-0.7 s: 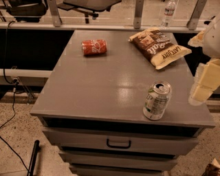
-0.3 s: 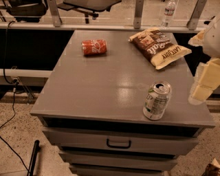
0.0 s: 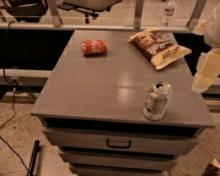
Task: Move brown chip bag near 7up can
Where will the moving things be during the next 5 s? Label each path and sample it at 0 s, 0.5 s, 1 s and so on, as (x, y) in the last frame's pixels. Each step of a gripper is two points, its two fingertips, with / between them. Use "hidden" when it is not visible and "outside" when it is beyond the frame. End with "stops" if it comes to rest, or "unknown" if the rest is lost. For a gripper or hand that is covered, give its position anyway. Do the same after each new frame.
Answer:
brown chip bag: (158, 48) (158, 48) (158, 48) (158, 48) (158, 48) (158, 48) (157, 47) (160, 45) (162, 46) (162, 50) (157, 60)
robot gripper: (194, 32)/(196, 90) (208, 15)/(207, 69) (214, 8)/(207, 56) (202, 12)/(194, 57) (194, 19)/(184, 60) (183, 30)/(175, 63) (173, 44)/(168, 61) (173, 48)/(171, 55) (175, 47)/(174, 52) (177, 49)/(175, 54) (166, 63)/(164, 70)

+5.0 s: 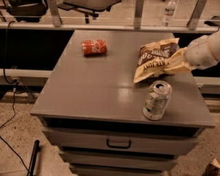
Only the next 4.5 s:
brown chip bag: (157, 60) (154, 64) (156, 66) (164, 66) (169, 67) (171, 69) (172, 69) (173, 72) stops
robot gripper: (166, 63)/(164, 70) (163, 69)/(160, 76) (167, 71)/(165, 79) (180, 72)/(177, 80) (185, 74)/(182, 82) (187, 76)/(184, 84) (187, 77)/(184, 85) (188, 66)/(186, 99) (195, 54)/(194, 103) (207, 41)/(206, 99)

